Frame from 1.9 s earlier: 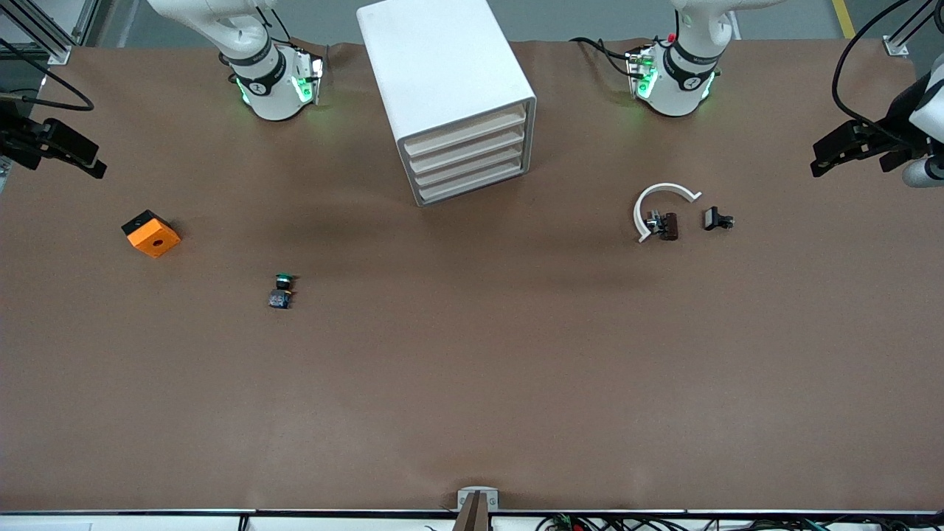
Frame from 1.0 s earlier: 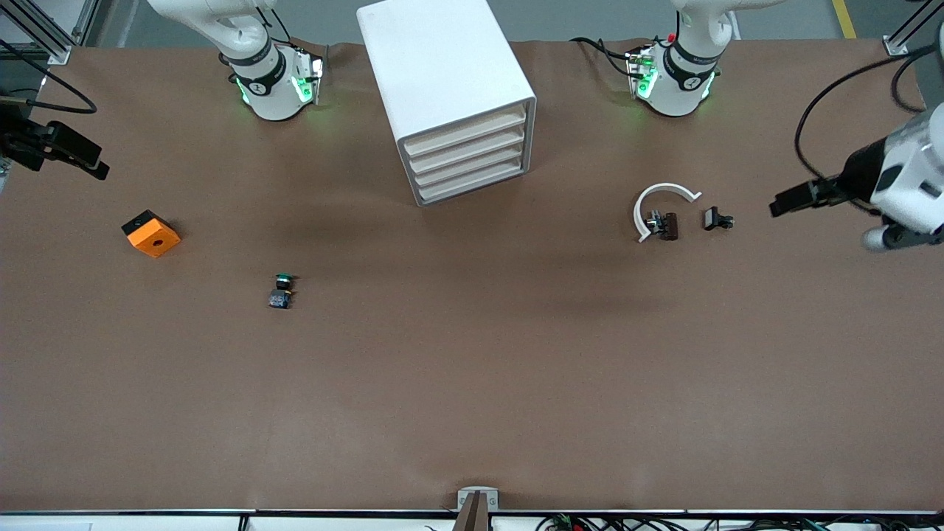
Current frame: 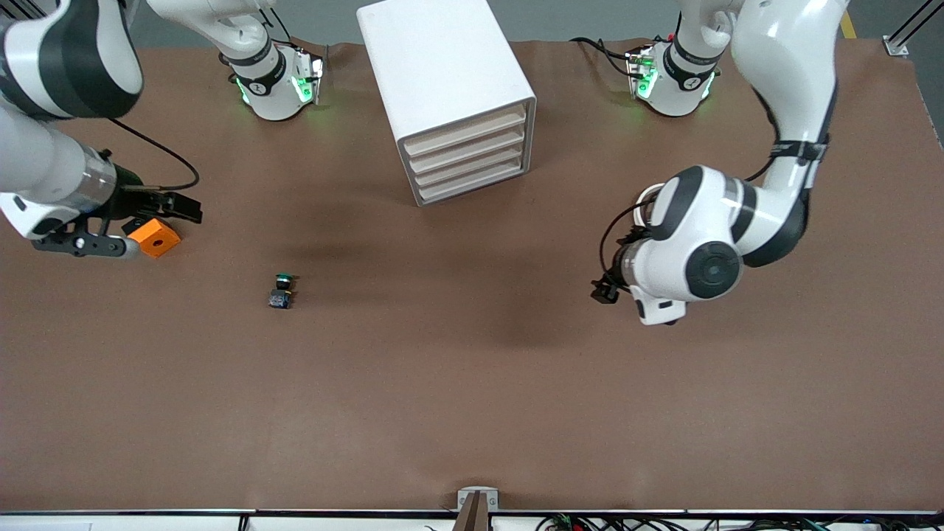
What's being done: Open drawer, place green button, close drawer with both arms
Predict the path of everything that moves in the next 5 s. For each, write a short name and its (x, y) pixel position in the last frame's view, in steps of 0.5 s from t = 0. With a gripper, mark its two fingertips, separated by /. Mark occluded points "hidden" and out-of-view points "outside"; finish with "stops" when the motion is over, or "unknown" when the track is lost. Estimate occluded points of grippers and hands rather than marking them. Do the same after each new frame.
green button: (282, 291) (282, 291) (282, 291) (282, 291) (282, 291) (281, 288) (280, 282) (282, 276) (304, 266) (351, 242) (402, 225)
robot's left gripper: (594, 283)/(617, 245) (549, 277)/(552, 236) (509, 252)/(509, 214) (498, 223)/(494, 190) (482, 199)/(479, 175) (478, 189)/(476, 169) (472, 177)/(470, 159) (469, 169)/(468, 157) (469, 166)/(469, 162) (470, 170)/(469, 166) (480, 192)/(480, 188)
robot's right gripper: (149, 215)/(199, 219) (215, 255)/(256, 258) (257, 282)/(295, 284) (264, 287)/(300, 290) (270, 293)/(299, 295) (277, 300)/(293, 302) (277, 294)/(293, 295) (273, 281)/(290, 283) (298, 269)/(315, 274) (345, 244)/(362, 253) (394, 224)/(409, 236)

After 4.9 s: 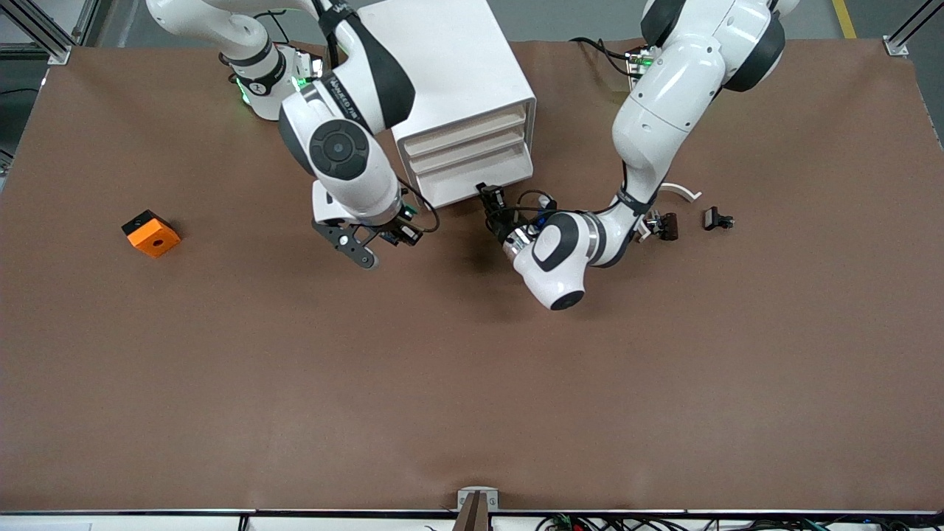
green button: (398, 226) (429, 217) (459, 204) (479, 193) (483, 199) (485, 204) (484, 205) (484, 205) (481, 195) (477, 183) (474, 170)
white drawer: (454, 137) (466, 158) (474, 174) (476, 177) (476, 177) (476, 177) (476, 177) (476, 177) (472, 169) (466, 157) (460, 146)
robot's left gripper: (478, 189)/(478, 184) (490, 213)/(489, 209) (499, 231)/(498, 225) (514, 265)/(511, 237) (533, 296)/(538, 258) (564, 311)/(577, 268) (590, 313)/(617, 280) (549, 297)/(578, 273) (531, 263)/(565, 248) (511, 243)/(544, 229) (493, 207)/(527, 193)
robot's right gripper: (390, 225)/(405, 237) (416, 220)/(430, 232) (450, 196)/(460, 211) (475, 185)/(483, 200) (474, 190)/(481, 205) (479, 199)/(486, 214) (480, 190)/(494, 218) (489, 178)/(508, 212) (464, 151)/(489, 186) (392, 133)/(430, 164) (300, 138)/(350, 159)

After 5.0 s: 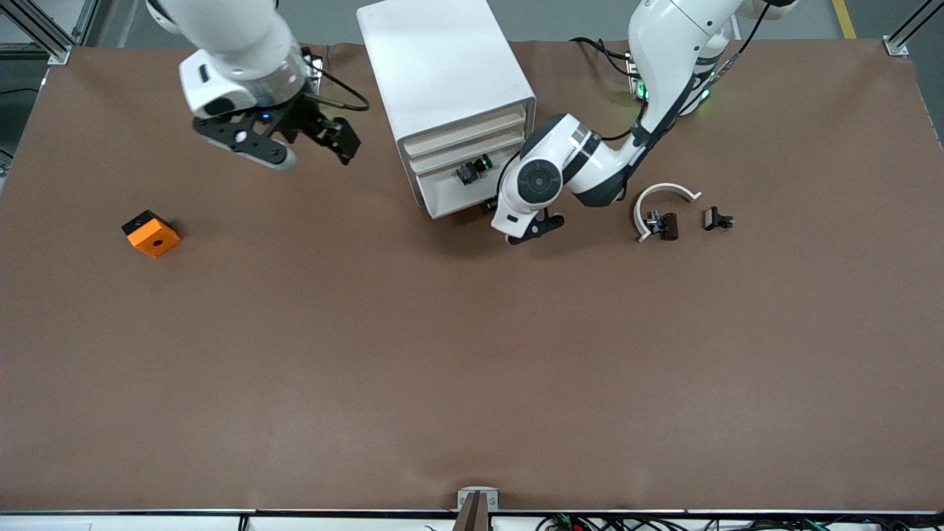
robot's left gripper: (492, 205)/(526, 191) (478, 182)/(511, 168) (475, 192)/(508, 175) (542, 276)/(568, 246) (654, 323)/(675, 284) (740, 325)/(771, 288) (831, 269)/(882, 241) (848, 206)/(906, 191) (829, 188)/(890, 179) (802, 187)/(863, 181) (803, 191)/(864, 186)
robot's right gripper: (296, 139)/(347, 159) (215, 158)/(270, 169) (158, 175)/(213, 182) (111, 185)/(166, 188) (74, 182)/(129, 186) (62, 175)/(118, 179) (47, 165)/(105, 169) (34, 163)/(94, 167) (31, 164)/(91, 168) stops

